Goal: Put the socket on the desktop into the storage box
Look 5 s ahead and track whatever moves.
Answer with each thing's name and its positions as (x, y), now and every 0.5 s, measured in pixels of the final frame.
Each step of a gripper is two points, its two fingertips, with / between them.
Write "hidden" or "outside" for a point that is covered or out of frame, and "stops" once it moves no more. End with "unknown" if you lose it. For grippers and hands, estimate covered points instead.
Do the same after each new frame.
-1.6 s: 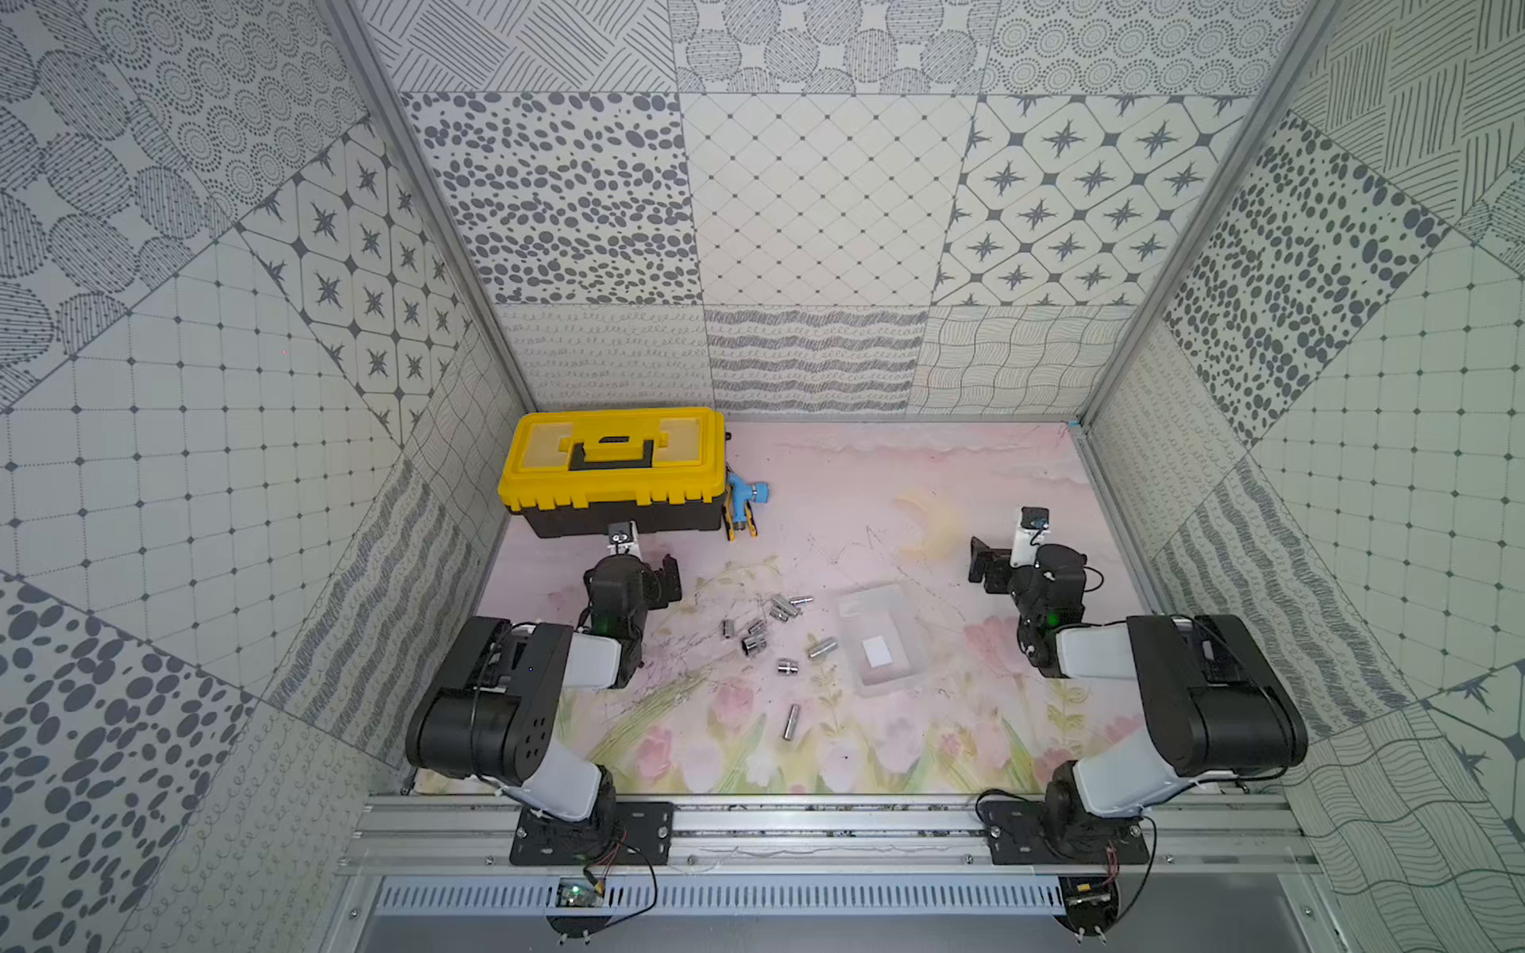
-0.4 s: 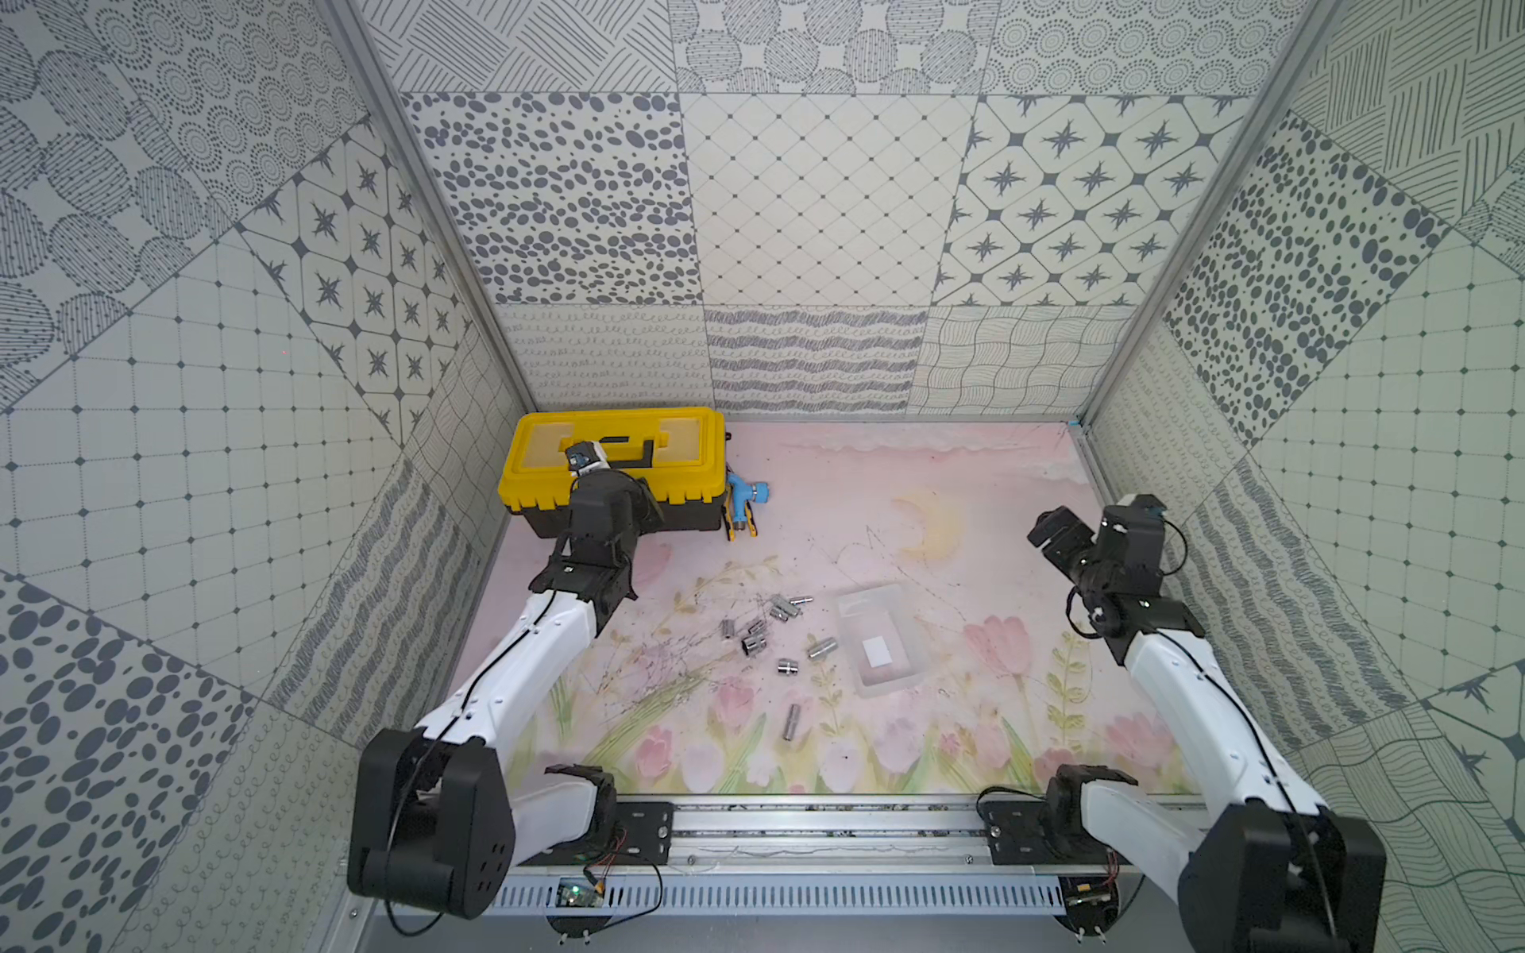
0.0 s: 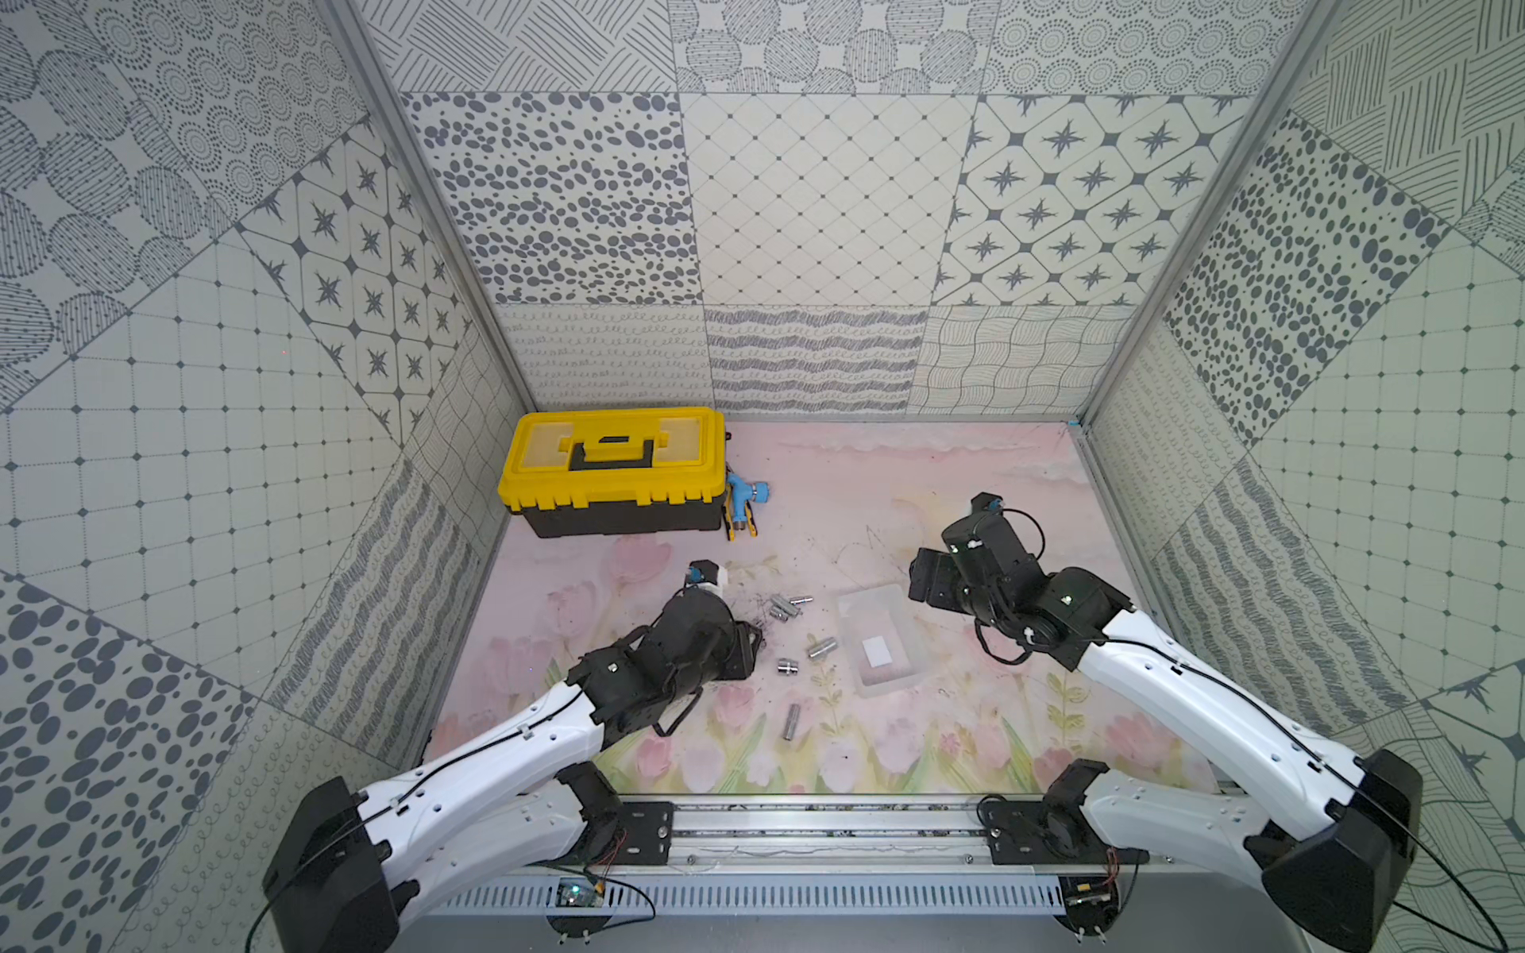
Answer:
long silver socket: (791, 720) hidden hidden hidden hidden hidden hidden (803, 639) (806, 636) (810, 633) (841, 618)
left gripper: (762, 629)/(755, 653) (780, 677)/(768, 686) (798, 724)/(782, 720) (801, 724)/(782, 720) (798, 721)/(787, 719) (799, 703)/(791, 703) (803, 641)/(799, 650) (805, 617)/(803, 627) (811, 616)/(809, 625) (816, 615)/(813, 623) (829, 604)/(825, 614)
right gripper: (915, 560)/(910, 586) (878, 599)/(880, 618) (841, 639)/(851, 650) (865, 634)/(874, 643) (883, 623)/(894, 634) (876, 616)/(887, 638) (855, 618)/(880, 657) (808, 648)/(834, 677) (805, 644)/(821, 662) (806, 639)/(813, 650) (838, 626)/(843, 635)

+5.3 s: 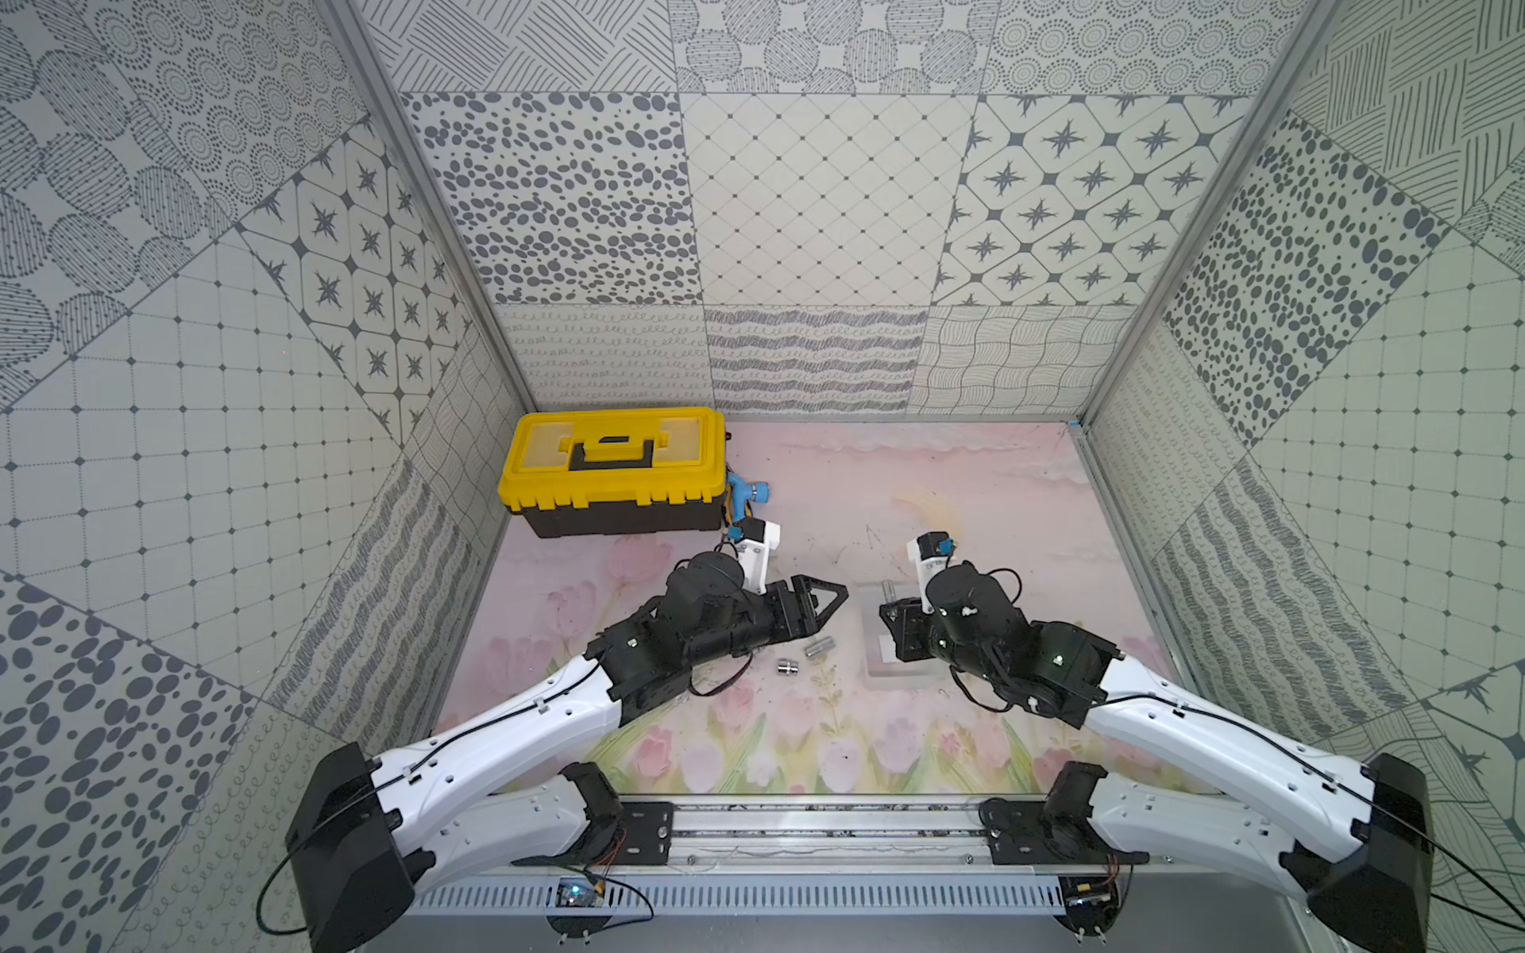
left gripper: (846, 588)/(841, 603) (828, 602)/(821, 617) (811, 620)/(802, 637) (804, 632)/(794, 649) (814, 615)/(797, 622) (827, 640)/(808, 645) (828, 649)/(813, 658) (824, 645)/(818, 657) (823, 644)/(819, 656) (822, 642)/(820, 654) (812, 629)/(807, 639)
right gripper: (879, 610)/(884, 619) (895, 620)/(898, 631) (891, 633)/(897, 643) (874, 625)/(883, 646) stops

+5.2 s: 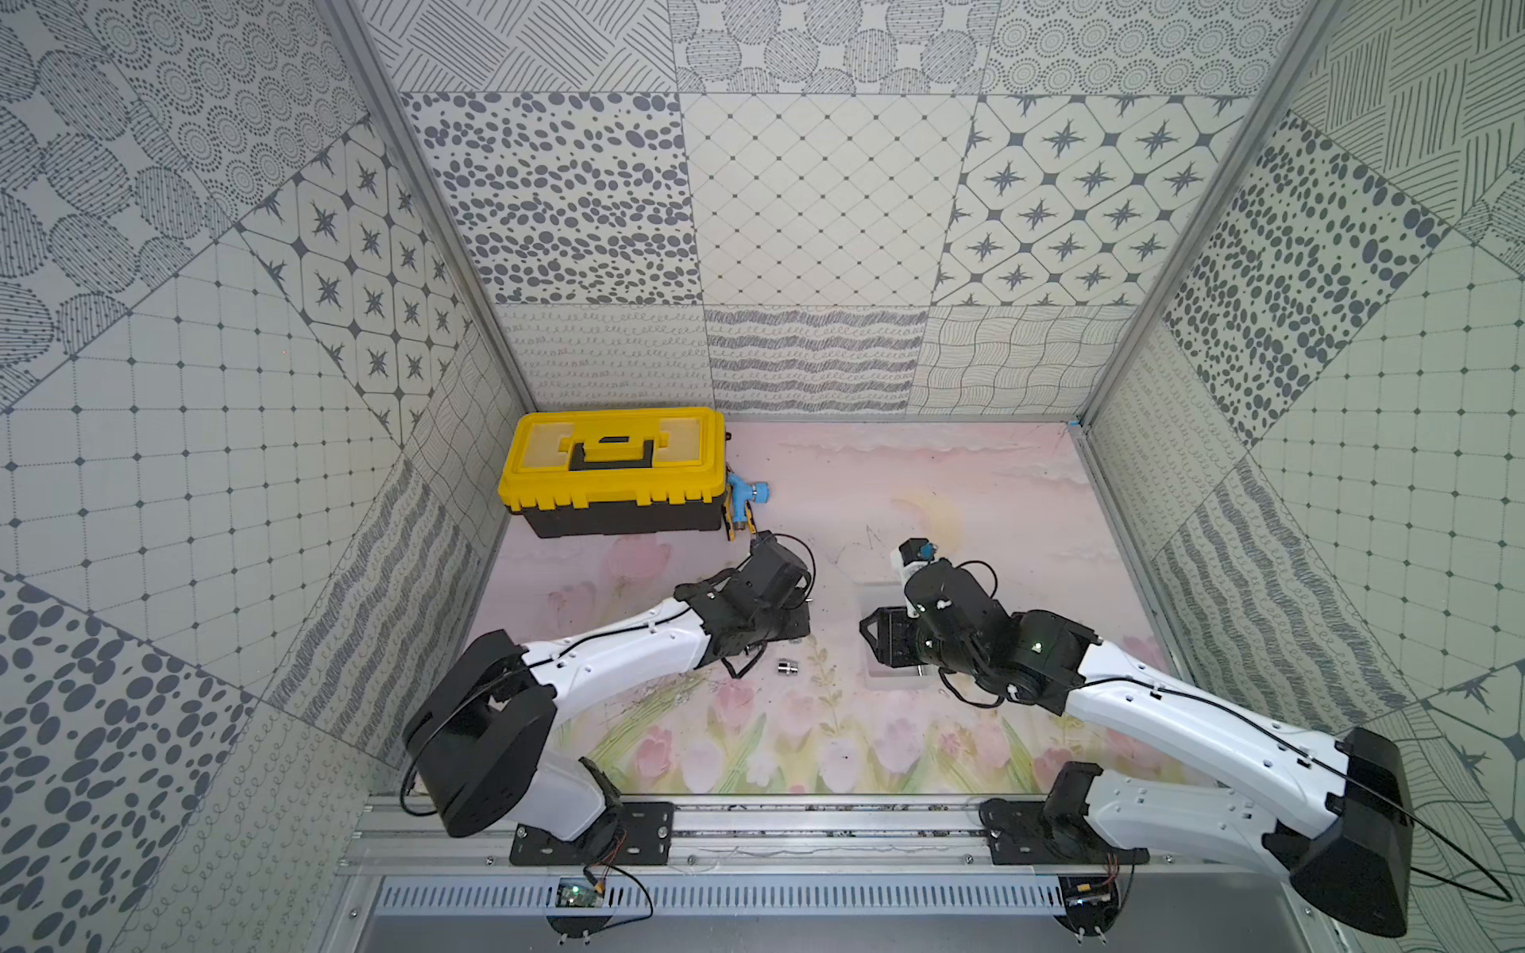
long silver socket: hidden hidden (796, 608) (801, 606) (814, 608) (820, 613) stops
left gripper: (805, 622)/(798, 629) (804, 607)/(798, 615) (803, 593)/(798, 602) (816, 577)/(810, 586) (831, 576)/(824, 585) (829, 594)/(824, 604) (829, 604)/(824, 614) stops
right gripper: (860, 624)/(877, 653) (833, 622)/(851, 647) (806, 620)/(825, 641) (801, 622)/(818, 639) (813, 626)/(825, 638) (815, 623)/(828, 636) (820, 614)/(837, 635) (827, 614)/(844, 636) (834, 624)/(851, 641) (819, 638)/(830, 649) (815, 627)/(822, 636)

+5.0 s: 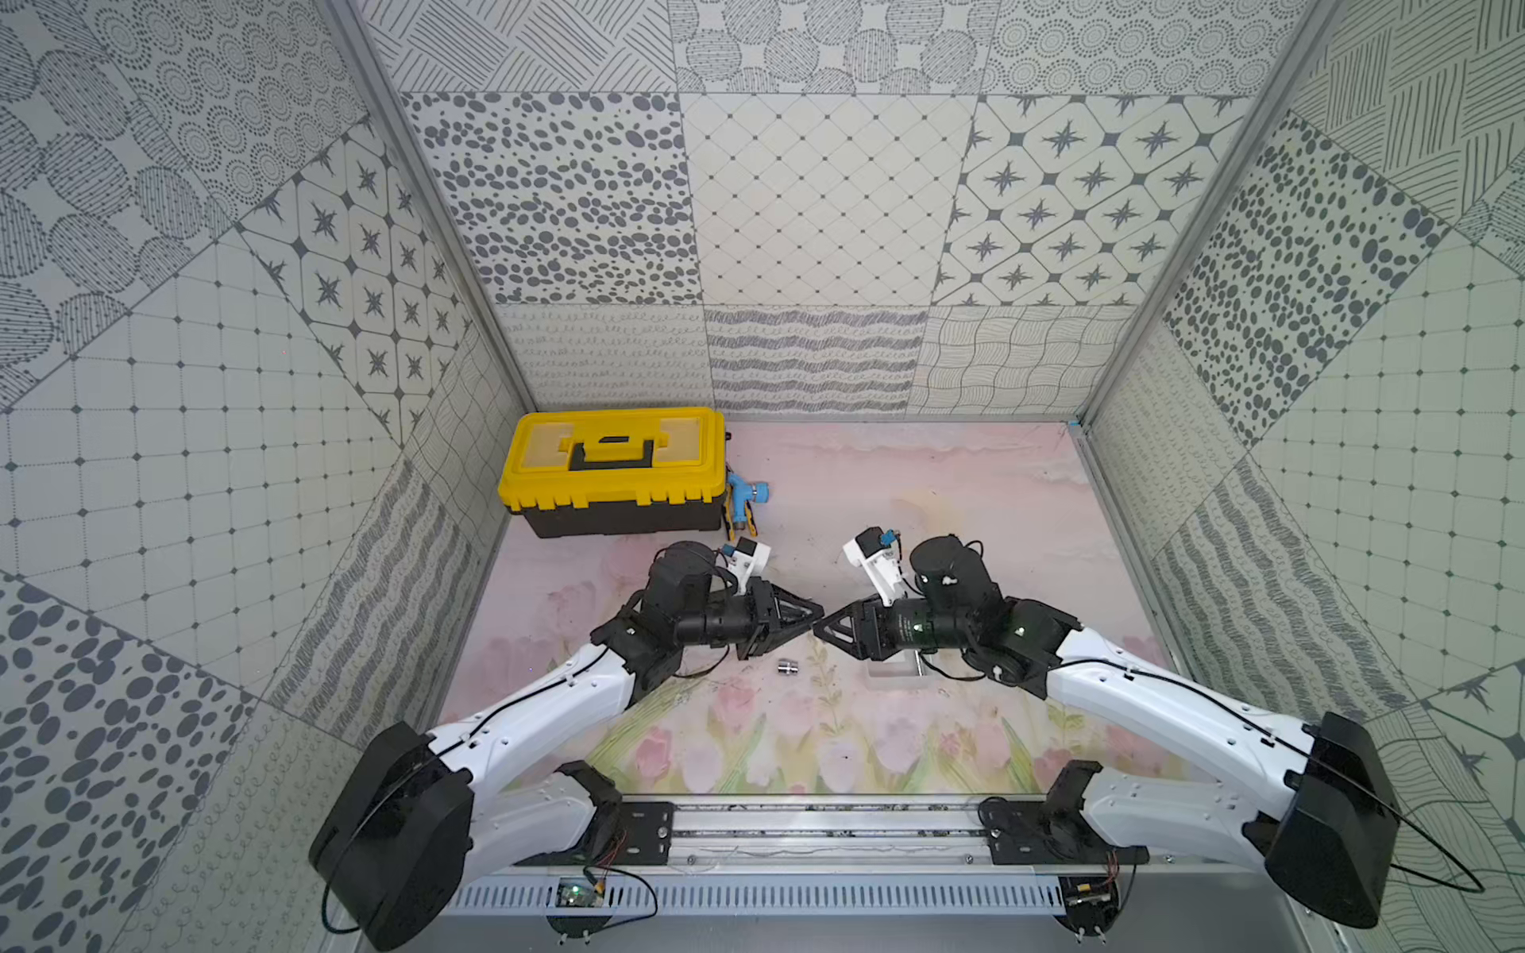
long silver socket: (820, 624) (826, 620) (837, 611) (891, 593) hidden hidden hidden (886, 650) hidden hidden hidden
left gripper: (824, 610)/(820, 619) (824, 601)/(816, 616) (824, 588)/(809, 611) (805, 608)/(798, 617) (805, 654)/(794, 667) (791, 658)/(779, 672) (791, 658)/(779, 672) (792, 657)/(780, 671) (765, 642)/(753, 656) (743, 635)/(727, 645) (737, 628)/(718, 634)
right gripper: (815, 627)/(822, 636) (823, 624)/(829, 634) (837, 620)/(842, 630) (889, 605)/(893, 615) (893, 611)/(898, 623) (886, 624)/(891, 636) (883, 619)/(891, 636) (871, 608)/(881, 630) (824, 622)/(836, 645) (805, 628)/(819, 652) (816, 635)/(831, 659)

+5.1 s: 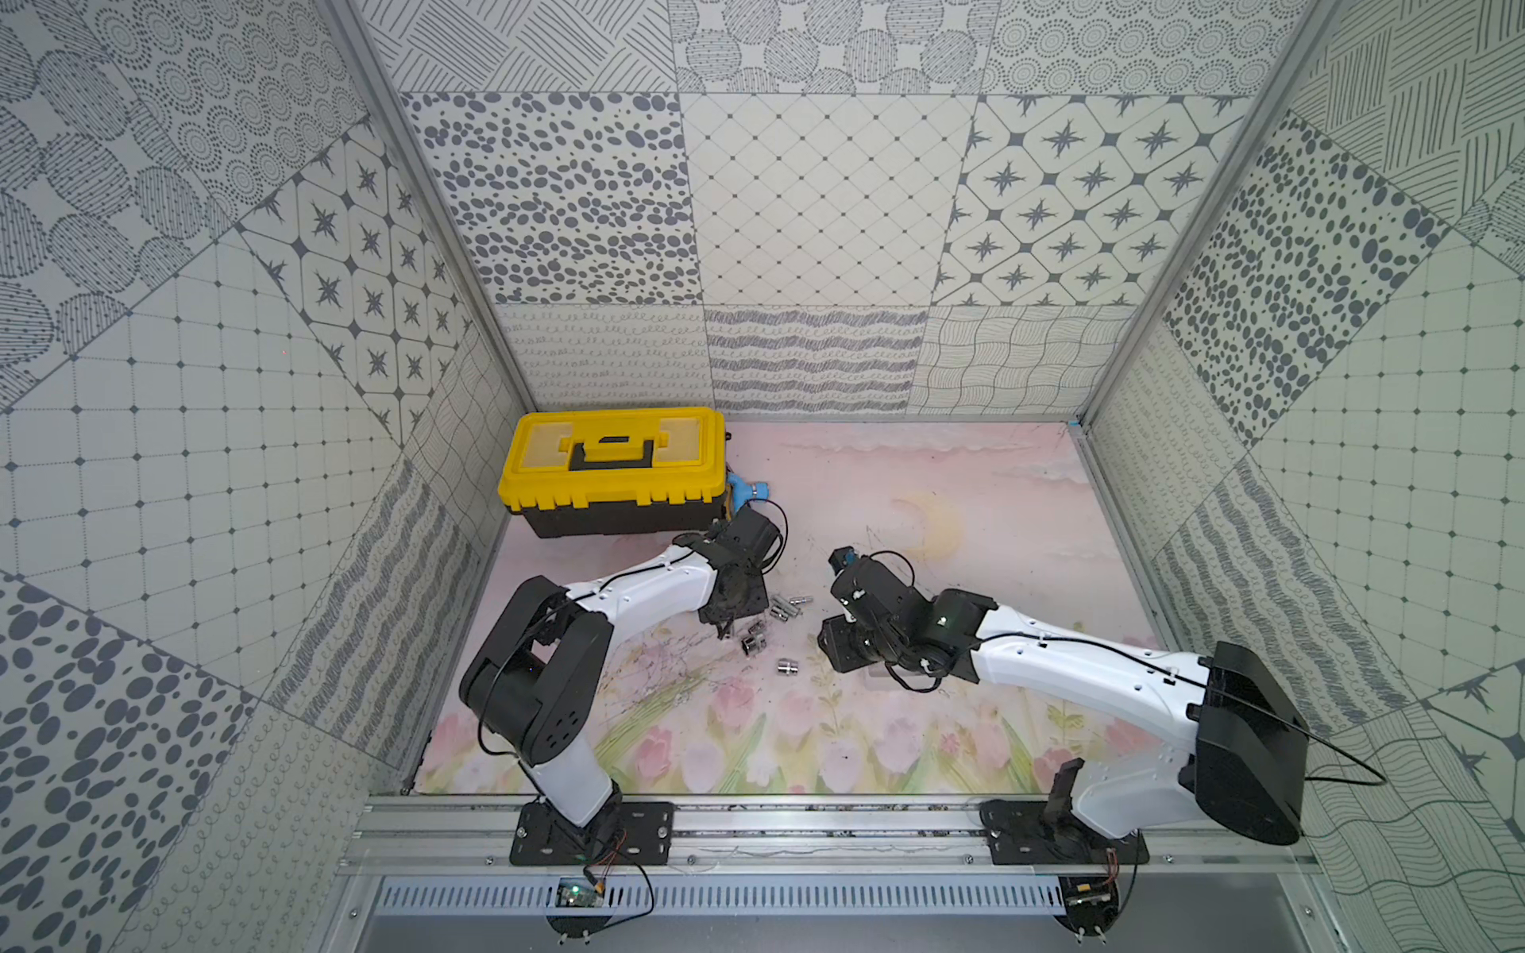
short silver socket: (727, 629) (727, 629) hidden hidden hidden hidden hidden hidden hidden (872, 607) (903, 612)
left gripper: (736, 627)/(717, 631) (735, 629)/(715, 640) (731, 631)/(715, 646) (736, 621)/(724, 632) (773, 598)/(766, 607) (823, 588)/(818, 598) (848, 588)/(843, 598) stops
right gripper: (820, 636)/(834, 660) (820, 636)/(834, 660) (820, 636)/(835, 660) (826, 633)/(842, 659) (833, 620)/(854, 650) (831, 611)/(857, 642) (822, 619)/(848, 650) (829, 611)/(850, 637) (837, 608)/(850, 626) (866, 612)/(872, 623) (903, 628)/(908, 638)

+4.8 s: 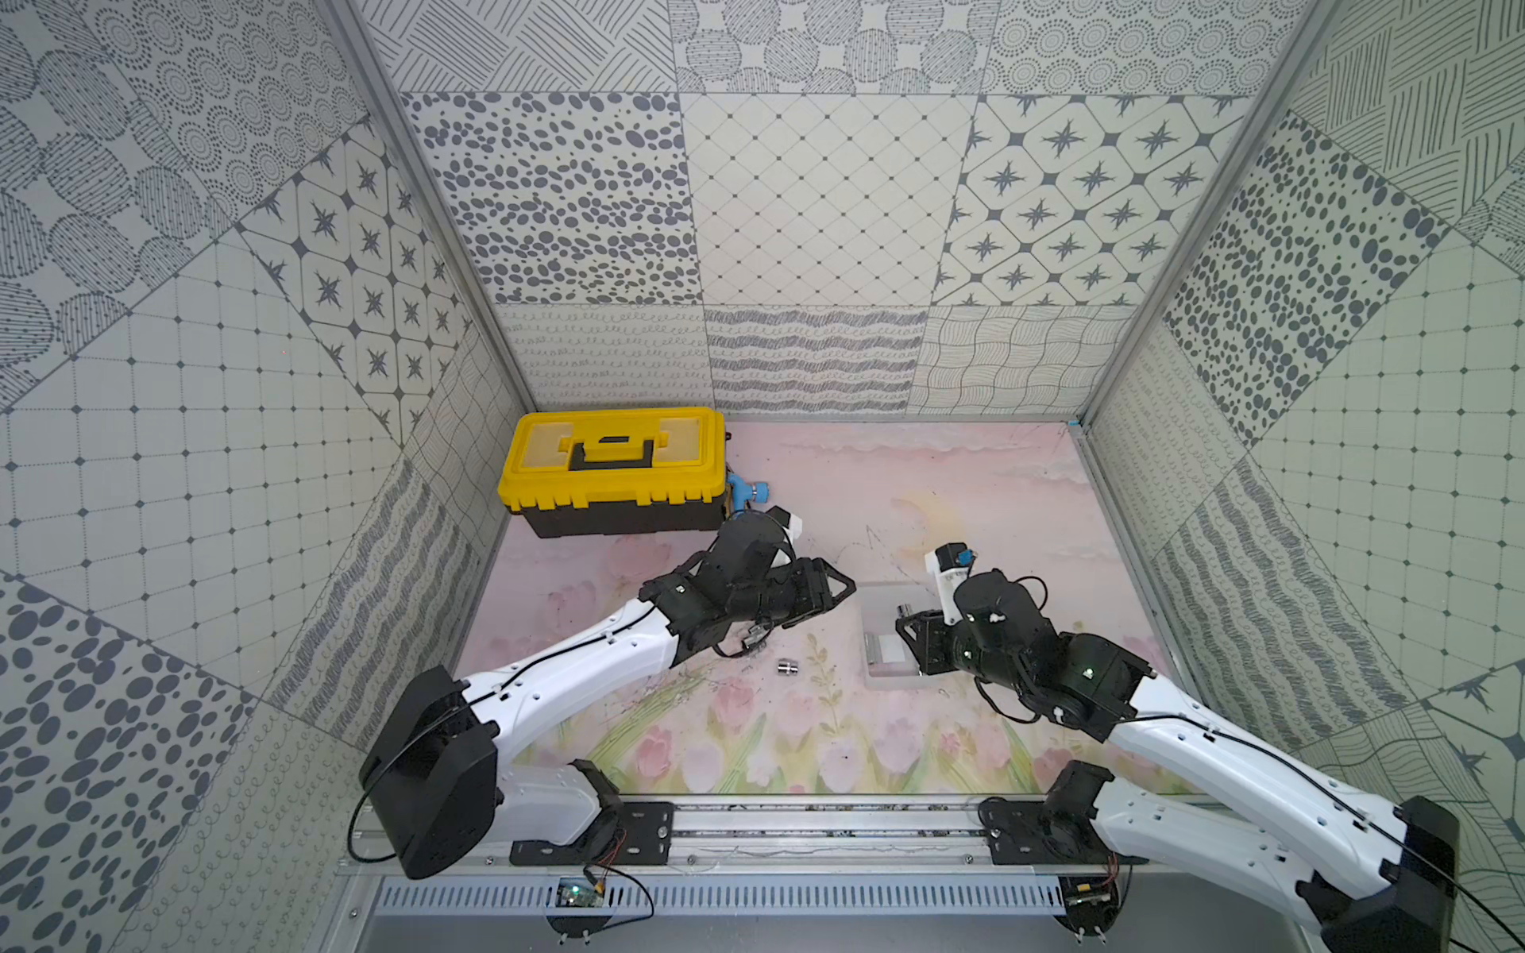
left gripper: (855, 584)/(841, 600) (849, 588)/(836, 606) (842, 592)/(830, 611) (807, 601)/(797, 622) (785, 616)/(773, 636) (774, 626)/(762, 645) (766, 635)/(754, 654) (765, 641)/(753, 660) (765, 641)/(753, 660) (756, 638)/(744, 657) (749, 638)/(737, 657)
right gripper: (896, 622)/(901, 631) (913, 638)/(918, 648) (931, 654)/(935, 664) (925, 648)/(929, 659) (911, 648)/(915, 659) (896, 644)/(902, 656) (885, 638)/(893, 651) (878, 636)/(888, 654) (869, 634)/(880, 657) (822, 654)/(837, 679) (785, 663)/(802, 688)

